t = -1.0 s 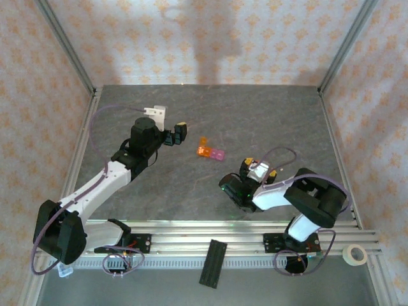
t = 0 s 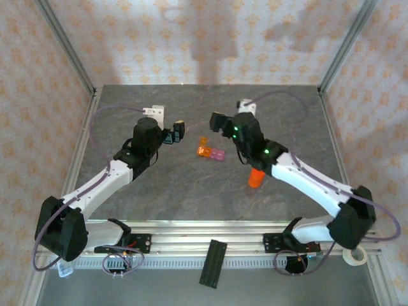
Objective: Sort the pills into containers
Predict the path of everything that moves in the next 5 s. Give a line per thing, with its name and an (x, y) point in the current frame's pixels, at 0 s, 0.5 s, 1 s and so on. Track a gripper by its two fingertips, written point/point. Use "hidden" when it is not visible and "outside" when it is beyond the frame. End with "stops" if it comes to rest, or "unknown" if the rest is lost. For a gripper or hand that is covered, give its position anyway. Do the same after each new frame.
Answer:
robot's left gripper: (156, 119)/(179, 122) (152, 109)/(174, 106) (166, 107)/(183, 107) (178, 111)/(187, 111) (196, 118)/(201, 118) (199, 128)/(204, 129) (201, 136)/(203, 136) (203, 140)/(203, 140) (200, 151)/(200, 151) stops
robot's right gripper: (217, 114)/(241, 118) (205, 134)/(222, 138) (211, 143)/(225, 146) (218, 151)/(230, 153) (217, 152)/(228, 154) (216, 152)/(227, 154) stops

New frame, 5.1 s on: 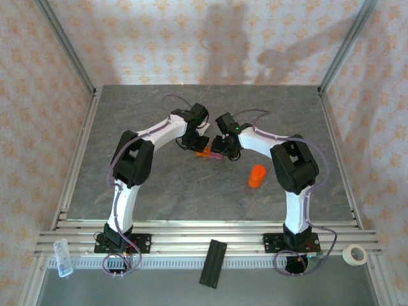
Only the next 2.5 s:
robot's left gripper: (200, 151)/(200, 151) (200, 152)/(200, 152) (200, 153)/(200, 153) (204, 138)/(207, 139) (171, 103)/(189, 105) (118, 131)/(144, 129)
robot's right gripper: (215, 151)/(225, 154) (215, 151)/(224, 154) (214, 151)/(223, 154) (215, 148)/(225, 151) (245, 106)/(264, 117) (291, 125)/(312, 137)

